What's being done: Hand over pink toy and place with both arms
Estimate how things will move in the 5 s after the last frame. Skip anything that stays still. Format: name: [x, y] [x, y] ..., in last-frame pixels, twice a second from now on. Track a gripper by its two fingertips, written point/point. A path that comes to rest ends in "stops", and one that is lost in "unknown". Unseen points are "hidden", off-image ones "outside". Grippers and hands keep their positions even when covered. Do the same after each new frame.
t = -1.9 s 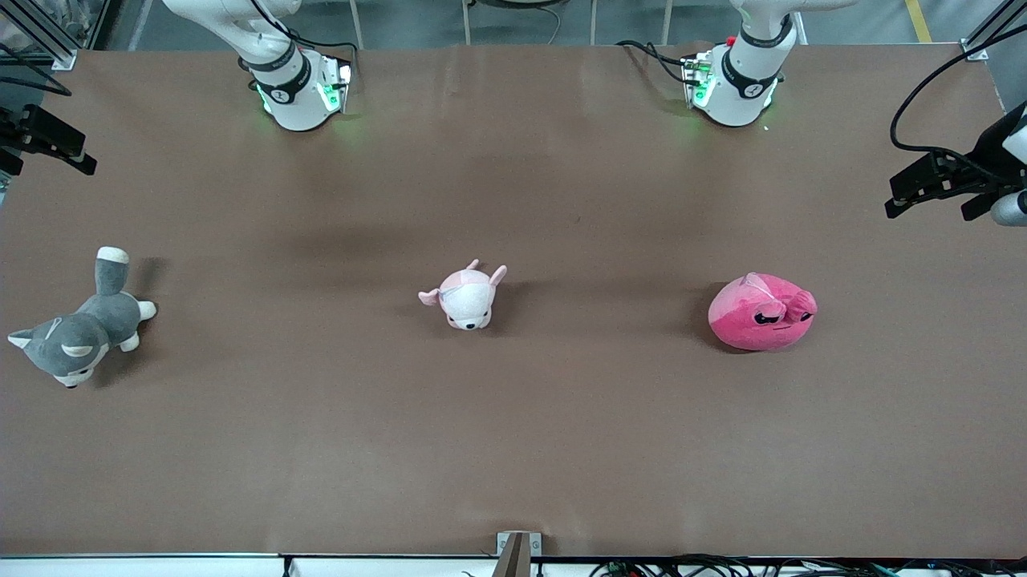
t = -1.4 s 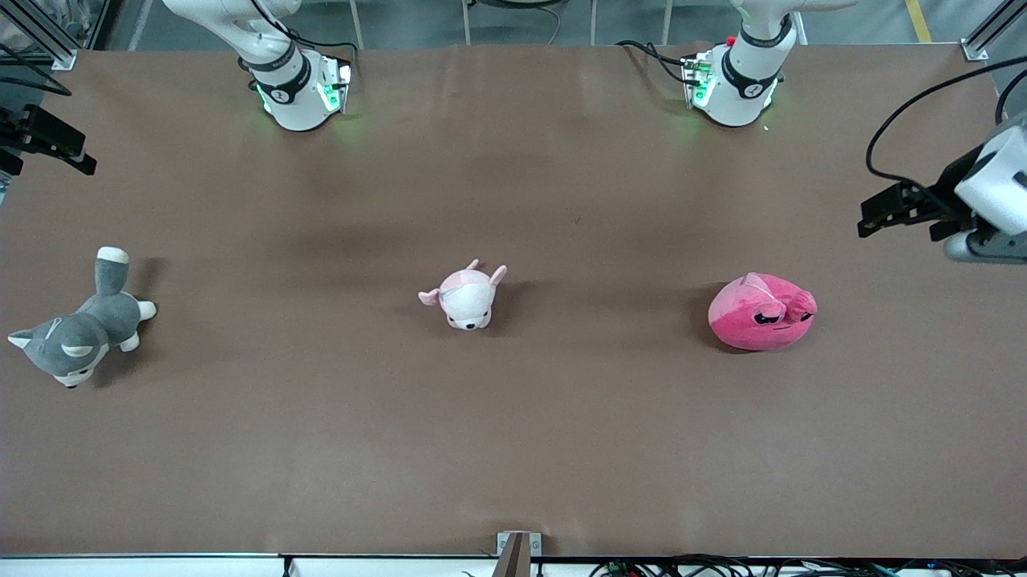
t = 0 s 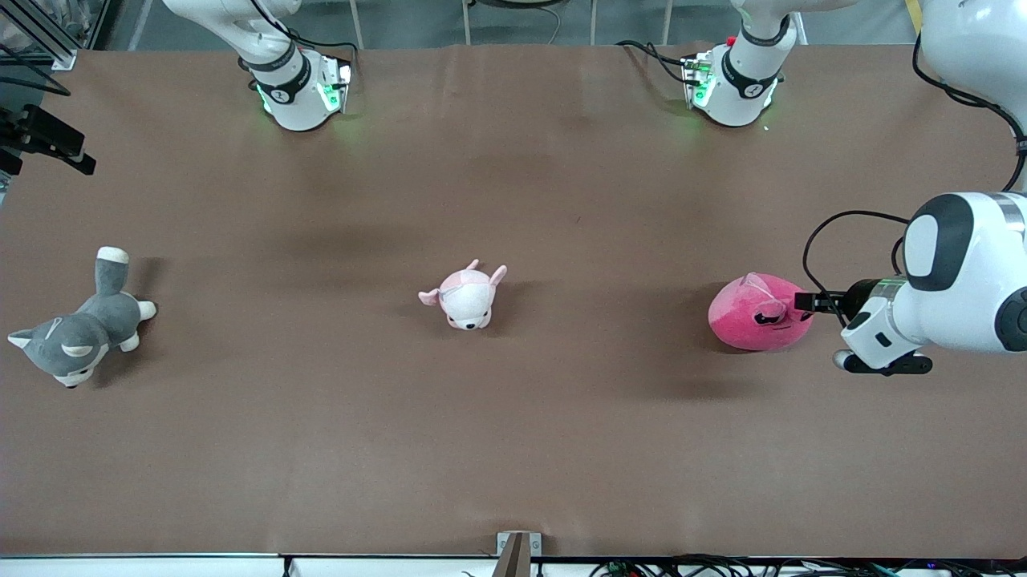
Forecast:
bright pink round plush toy: [762, 313] [762, 313] [762, 313] [740, 290] [712, 261] [634, 219] [546, 197] [480, 194] [445, 194] stops
robot's left gripper: [799, 300]/[841, 301] [795, 306]/[833, 306] [794, 307]/[816, 307] [797, 304]/[802, 305] [774, 248]/[779, 248] [655, 177]/[661, 176] [542, 146]/[548, 146] [457, 141]/[463, 141] [431, 152]/[437, 151] stops
robot's right gripper: [22, 168]/[91, 168] [22, 168]/[91, 168] [22, 168]/[91, 168] [20, 169]/[89, 169] [49, 231]/[111, 233] [89, 233]/[141, 254] [231, 203]/[260, 246] [316, 159]/[337, 210] [384, 136]/[404, 186] [386, 139]/[404, 185] [392, 153]/[402, 177]

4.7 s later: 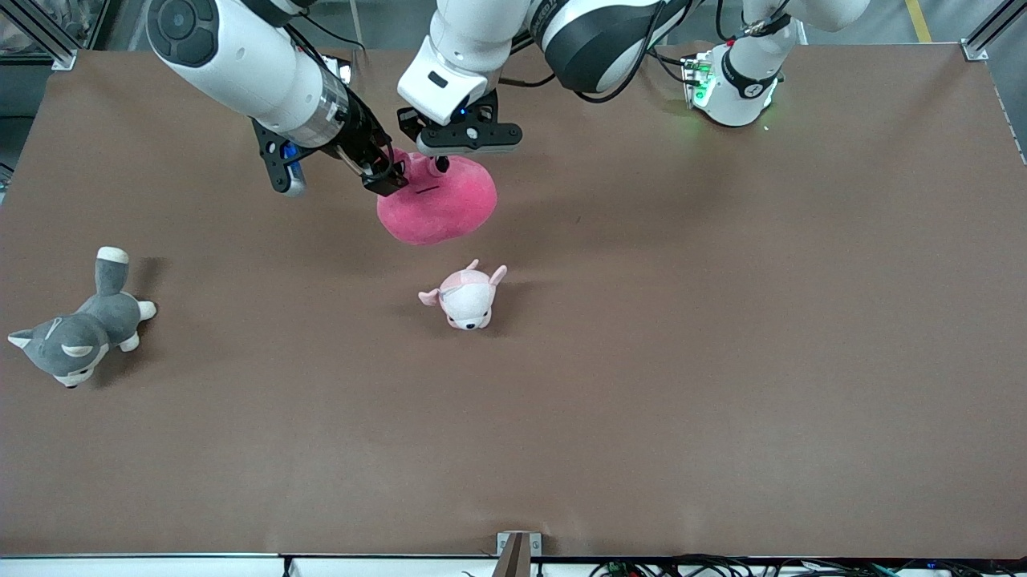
bright pink round plush toy: [436, 199] [444, 196] [410, 211] [325, 251] [270, 282] [263, 291] [255, 301] [249, 309] stops
robot's left gripper: [431, 153]/[437, 153] [431, 153]/[437, 153] [425, 149]/[436, 148] [414, 132]/[467, 130] [515, 103]/[582, 104] [692, 107]/[766, 116] [803, 157]/[874, 168] [856, 183]/[925, 188] [872, 197]/[942, 204] [908, 210]/[981, 215] [920, 207]/[997, 213]
robot's right gripper: [387, 143]/[403, 183] [396, 162]/[400, 170] [385, 173]/[387, 179] [292, 220]/[295, 226] [224, 264]/[226, 269] [227, 286]/[229, 292] [192, 285]/[214, 310] [100, 303]/[151, 309] [83, 285]/[142, 284] [74, 264]/[140, 262] [61, 249]/[127, 249]

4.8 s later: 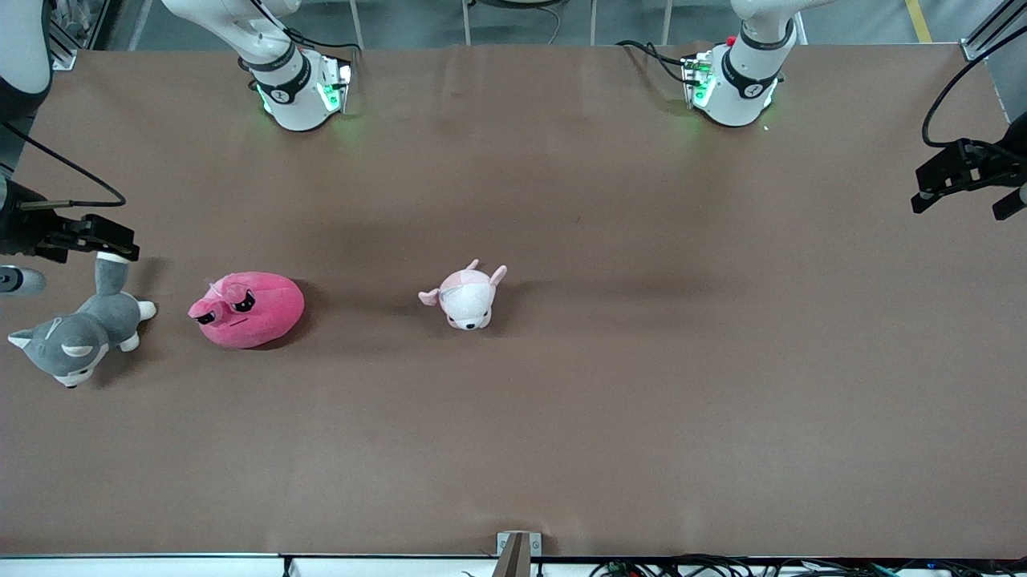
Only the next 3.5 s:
robot's right gripper: [67, 257]/[133, 255] [47, 243]/[112, 245] [53, 211]/[118, 212] [39, 191]/[106, 191] [36, 194]/[105, 192] [40, 194]/[108, 191] [42, 188]/[109, 183] [38, 186]/[106, 182]

